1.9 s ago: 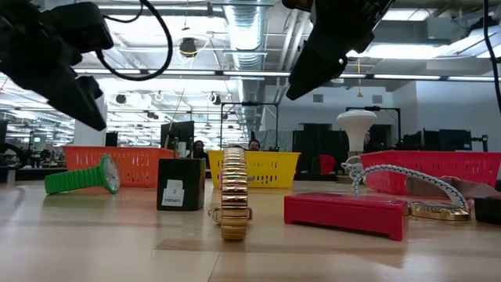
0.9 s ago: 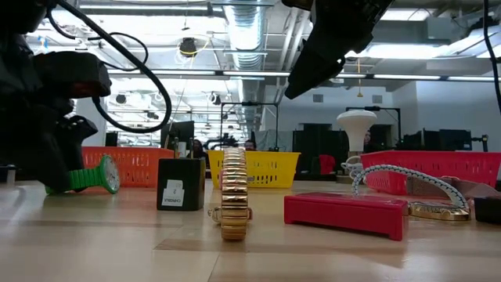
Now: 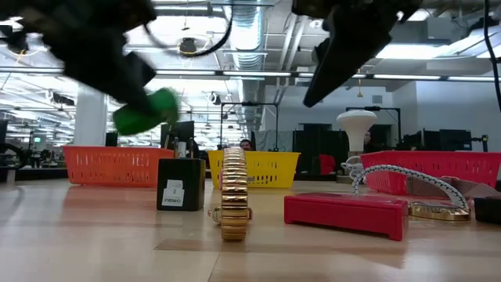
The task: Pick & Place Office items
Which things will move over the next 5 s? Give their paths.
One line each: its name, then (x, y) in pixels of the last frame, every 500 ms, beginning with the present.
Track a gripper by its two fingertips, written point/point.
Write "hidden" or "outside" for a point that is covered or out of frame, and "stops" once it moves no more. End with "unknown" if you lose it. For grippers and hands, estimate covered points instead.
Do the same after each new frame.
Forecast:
green wristwatch: (146, 112) (209, 103) (236, 109) (241, 144) hidden hidden hidden hidden hidden hidden hidden
robot's left gripper: (156, 114)/(156, 114) (225, 100)/(225, 100) (248, 113)/(248, 113) (249, 146)/(249, 146) stops
robot's right gripper: (314, 95)/(307, 104) (336, 87)/(330, 89) (341, 101)/(340, 104) (337, 110)/(338, 112) (329, 112)/(330, 116) (337, 94)/(342, 111) (466, 43)/(486, 89) outside outside outside outside

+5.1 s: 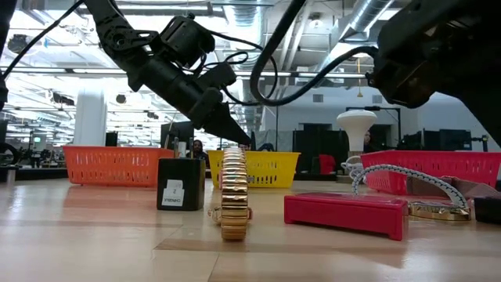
flat black device: (492, 210) hidden hidden hidden hidden (452, 94) (436, 124) (424, 146) hidden hidden hidden
robot's right gripper: outside outside outside outside outside (437, 102)/(443, 102) (399, 127)/(403, 126) (399, 154)/(406, 150) (396, 155)/(406, 150) (397, 153)/(407, 148) (373, 92)/(378, 90)

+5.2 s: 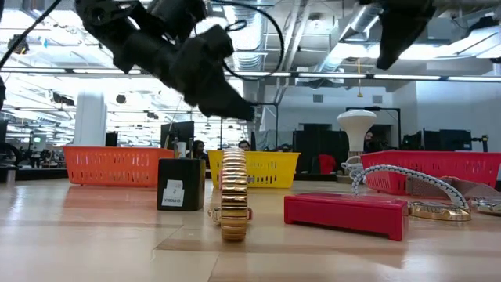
robot's left gripper: (254, 118)/(254, 114) (228, 140)/(229, 137) (226, 146)/(226, 147) (225, 147)/(223, 151) (221, 146)/(221, 152) (238, 124)/(240, 126) (236, 135)/(240, 132) (231, 167)/(237, 168) (233, 169)/(237, 168) (241, 181)/(245, 182) (241, 183)/(244, 184)
robot's right gripper: (375, 69)/(380, 70) (339, 77)/(345, 82) (334, 95)/(341, 97) stops

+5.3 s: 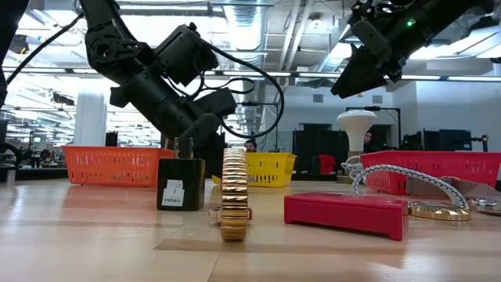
robot's left gripper: (241, 184)/(244, 184) (239, 131)/(241, 128) (199, 100)/(200, 97) (151, 148)/(152, 148) (136, 163)/(137, 165) (146, 157)/(148, 157) (177, 127)/(179, 123) (186, 99)/(182, 90) (195, 23)/(179, 1) outside (260, 104)/(190, 91)
robot's right gripper: (332, 93)/(339, 97) (332, 93)/(339, 97) (332, 94)/(339, 97) (332, 93)/(339, 97) (332, 93)/(339, 97) (332, 93)/(339, 97) (329, 95)/(339, 101) (308, 110)/(315, 115) (308, 89)/(311, 101) (321, 78)/(321, 93) (322, 81)/(321, 95)

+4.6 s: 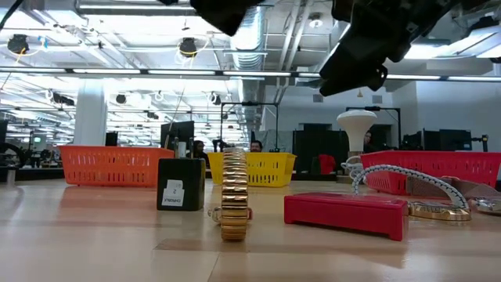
gold link-band wristwatch: (233, 194) (233, 194) (233, 194) (234, 170) (252, 47) (253, 46) (252, 92) (254, 146) hidden hidden hidden
robot's left gripper: outside (260, 118)/(186, 112) (254, 189)/(194, 202) (240, 186)/(223, 190) (267, 47)/(260, 46) outside (259, 95)/(259, 95) (262, 146)/(262, 147) (267, 131)/(270, 135) (272, 103)/(273, 104) (265, 93)/(266, 92)
robot's right gripper: (320, 78)/(321, 93) (322, 81)/(321, 95) (324, 92)/(324, 103) (324, 92)/(324, 103) (324, 92)/(324, 103) (324, 92)/(324, 103) (324, 91)/(323, 103) (323, 91)/(323, 102) (316, 94)/(317, 105) (319, 123)/(316, 134) (306, 61)/(307, 87)

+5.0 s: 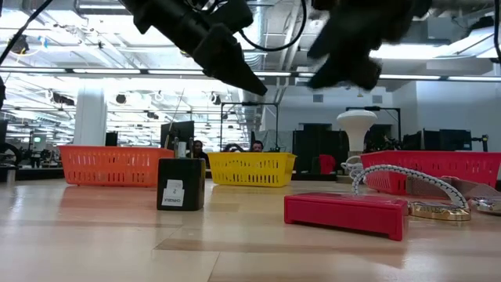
robot's left gripper: (265, 93)/(266, 92) (263, 96)/(263, 96) (213, 104)/(213, 105) (170, 63)/(168, 60) (160, 48)/(157, 43) stops
robot's right gripper: (306, 61)/(307, 87) (294, 56)/(311, 83) (344, 116)/(355, 125) (313, 121)/(326, 129) (295, 120)/(312, 130) (293, 122)/(312, 130) (305, 171)/(321, 168) (306, 180)/(322, 176) (304, 186)/(321, 181) (308, 186)/(325, 180) (308, 186)/(327, 180)

